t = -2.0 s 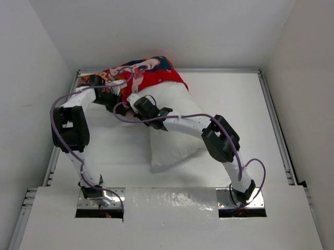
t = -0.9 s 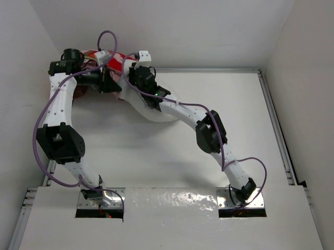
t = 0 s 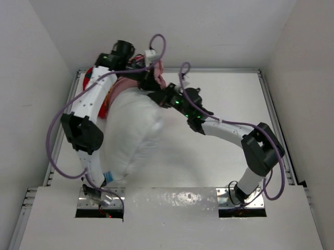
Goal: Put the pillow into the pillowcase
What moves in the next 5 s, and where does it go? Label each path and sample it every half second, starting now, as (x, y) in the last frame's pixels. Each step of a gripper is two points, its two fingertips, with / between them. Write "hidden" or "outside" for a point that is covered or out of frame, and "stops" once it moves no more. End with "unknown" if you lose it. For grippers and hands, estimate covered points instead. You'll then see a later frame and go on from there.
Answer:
white pillow: (131, 130) (164, 138) (164, 137) (164, 136) (153, 114) (145, 101) (152, 98) (161, 105) (166, 118) (166, 118) (161, 112)
red printed pillowcase: (121, 86) (140, 91) (141, 90) (142, 89) (149, 77) (166, 74) (170, 70) (167, 69) (164, 73) stops
robot's left gripper: (161, 90)/(161, 90) (172, 100)/(175, 109) (153, 100)/(157, 108) (152, 93)/(152, 93) (155, 87)/(155, 87) (157, 76)/(157, 76) (154, 71)/(154, 71) (146, 99)/(148, 105) (124, 103)/(127, 107) (127, 91)/(138, 100) (140, 98)/(140, 99)
robot's right gripper: (151, 94)/(151, 94) (189, 113)/(202, 117) (178, 107)/(195, 104) (158, 123)/(172, 117) (152, 90)/(152, 90) (164, 69)/(164, 69) (171, 62)/(171, 62) (162, 92)/(179, 91) (180, 92)/(184, 89) (156, 119)/(171, 108) (143, 114)/(149, 111)

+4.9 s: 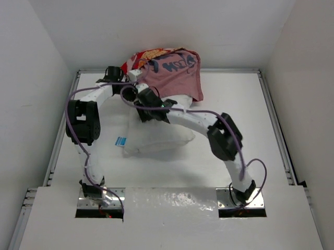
white pillow: (161, 116) (164, 86) (157, 75) (146, 89) (146, 115) (150, 119) (151, 119) (149, 119) (150, 107) (158, 101) (167, 106)
red printed pillowcase: (166, 73) (152, 66) (128, 67) (114, 70) (133, 72) (144, 75) (143, 74) (144, 74) (139, 74) (136, 73) (139, 75)
robot's left gripper: (140, 98)/(140, 99) (136, 88)/(136, 88) (141, 59)/(141, 59) (147, 48)/(147, 48) (165, 88)/(169, 91) (148, 67)/(155, 77) (132, 77)/(141, 86) (133, 74)/(133, 74) (137, 83)/(137, 83) (146, 77)/(146, 77) (137, 111)/(140, 116)
robot's right gripper: (143, 114)/(149, 111) (160, 69)/(160, 69) (167, 36)/(167, 36) (147, 72)/(147, 72) (184, 119)/(193, 126) (208, 105)/(221, 109) (165, 91)/(180, 86) (145, 102)/(160, 95) (148, 92)/(148, 92) (170, 62)/(170, 62) (168, 81)/(183, 85)

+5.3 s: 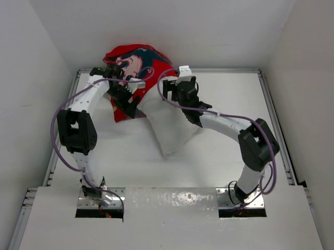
white pillow: (169, 108) (171, 108) (169, 107) (149, 86) (141, 101) (133, 117) (129, 128) (128, 129) (128, 131) (142, 127) (158, 123)
red printed pillowcase: (137, 77) (139, 77) (139, 75) (128, 66) (110, 84) (92, 105) (83, 123) (81, 124) (84, 120) (109, 107) (137, 92)
robot's left gripper: (126, 110)/(133, 117) (114, 111)/(126, 120) (126, 116)/(126, 116) (128, 79)/(128, 79) (135, 66)/(135, 66) (129, 81)/(132, 87) (115, 74)/(126, 85) (112, 102)/(113, 102) (123, 83)/(123, 83) (160, 88)/(160, 88) (175, 89)/(175, 89)
robot's right gripper: (164, 88)/(182, 85) (154, 115)/(167, 102) (152, 113)/(152, 113) (140, 61)/(140, 61) (142, 56)/(142, 56) (133, 110)/(135, 108) (133, 132)/(144, 118) (143, 112)/(158, 102) (140, 118)/(140, 118) (148, 88)/(148, 88) (172, 102)/(172, 102)

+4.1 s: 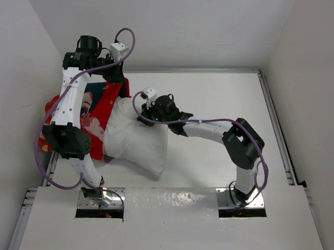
white pillow: (128, 131) (144, 126) (160, 122) (176, 118) (174, 117) (173, 115) (169, 109) (166, 102) (163, 100) (165, 107) (167, 114)
red printed pillowcase: (85, 120) (112, 105) (140, 90) (168, 75) (166, 74) (167, 74) (166, 73) (166, 72) (164, 72) (162, 75) (160, 77)
robot's left gripper: (126, 81)/(126, 81) (164, 86)/(164, 86) (174, 94)/(174, 94) (174, 95)/(177, 108) (120, 89)/(129, 94) (127, 101)/(137, 108) (144, 107)/(144, 107) (138, 104)/(138, 104) (120, 107)/(120, 107) (116, 113)/(118, 114) (108, 112)/(112, 118)
robot's right gripper: (139, 117)/(139, 117) (153, 87)/(153, 87) (173, 103)/(173, 103) (176, 110)/(195, 109) (165, 112)/(180, 105) (151, 118)/(167, 107) (163, 110)/(163, 110) (153, 81)/(153, 81) (150, 88)/(154, 87) (129, 107)/(141, 92) (204, 71)/(215, 71)

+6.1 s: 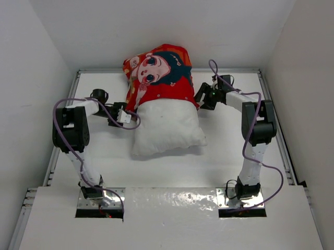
white pillow: (167, 116) (167, 116) (164, 116) (162, 116) (162, 116) (161, 116) (160, 116) (162, 94) (165, 49) (167, 24) (169, 27)
red printed pillowcase: (160, 78) (160, 77) (159, 77) (159, 77) (158, 76) (158, 76) (158, 75) (160, 69) (159, 61) (158, 61) (160, 68)
robot's left gripper: (126, 111)/(124, 123) (130, 112)/(129, 113) (124, 104)/(124, 105) (120, 102)/(120, 102) (120, 100)/(120, 101) (120, 100)/(120, 100) (119, 99)/(119, 100) (119, 88)/(119, 89) (78, 2)/(79, 3) outside outside
robot's right gripper: (192, 101)/(200, 106) (189, 100)/(196, 105) (202, 107)/(204, 108) (201, 124)/(214, 118) (192, 109)/(199, 96) (192, 118)/(194, 105) (188, 107)/(188, 107) (192, 88)/(192, 88) (222, 11)/(222, 11) outside (244, 4)/(244, 4)

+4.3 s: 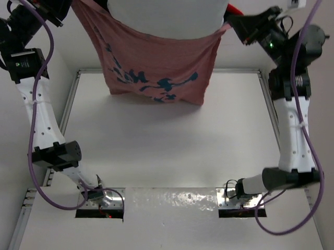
white pillow: (166, 23) (168, 26) (170, 28) (172, 34) (170, 38) (164, 31) (159, 35) (164, 30) (162, 24) (149, 42) (150, 68)
red printed pillowcase: (157, 58) (159, 65) (162, 72) (163, 79) (163, 82) (160, 71) (158, 75) (169, 71) (162, 70) (147, 88) (150, 94)
robot's left gripper: outside outside outside outside outside outside (93, 59)/(93, 59) outside outside (66, 9)/(66, 10) (78, 25)/(78, 25)
robot's right gripper: (232, 14)/(232, 14) (239, 16)/(239, 16) outside (250, 11)/(250, 11) outside (254, 21)/(254, 21) (229, 56)/(229, 56) outside outside (225, 23)/(225, 23) (207, 39)/(207, 39)

